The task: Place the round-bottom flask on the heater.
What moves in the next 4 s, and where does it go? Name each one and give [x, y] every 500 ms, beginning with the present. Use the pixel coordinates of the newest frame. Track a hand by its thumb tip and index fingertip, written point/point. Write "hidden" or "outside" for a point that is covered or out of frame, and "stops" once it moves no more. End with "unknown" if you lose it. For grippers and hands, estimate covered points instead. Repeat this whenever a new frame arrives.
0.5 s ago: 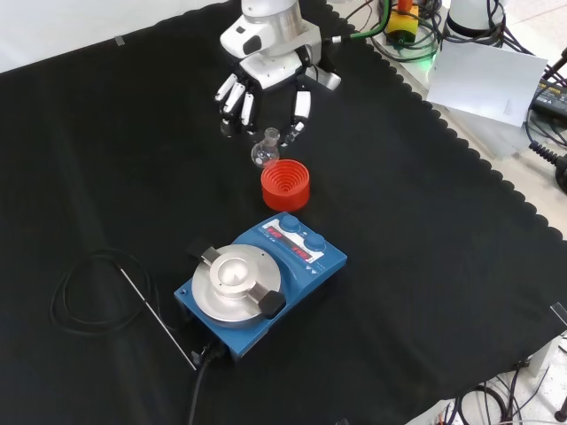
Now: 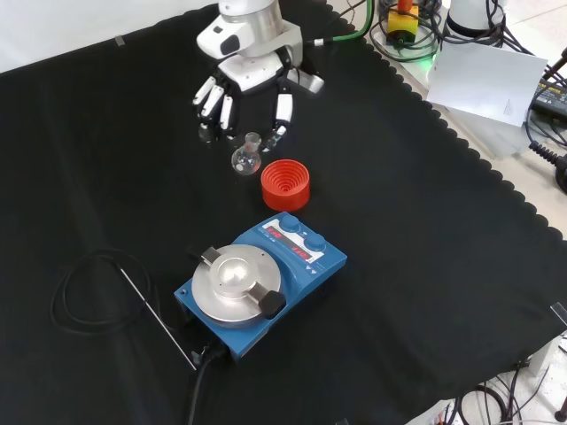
clear round-bottom glass flask: [247, 156] [237, 185] [226, 213] [230, 243] [236, 259] [234, 264] stops
white and black robot hand: [264, 149]/[239, 144] [254, 176]/[227, 173] [244, 204]/[215, 202] [248, 230]/[222, 233] [252, 243]/[227, 250] [251, 249]/[226, 256] [245, 246]/[219, 253] [244, 245]/[214, 254] [248, 239]/[210, 251]

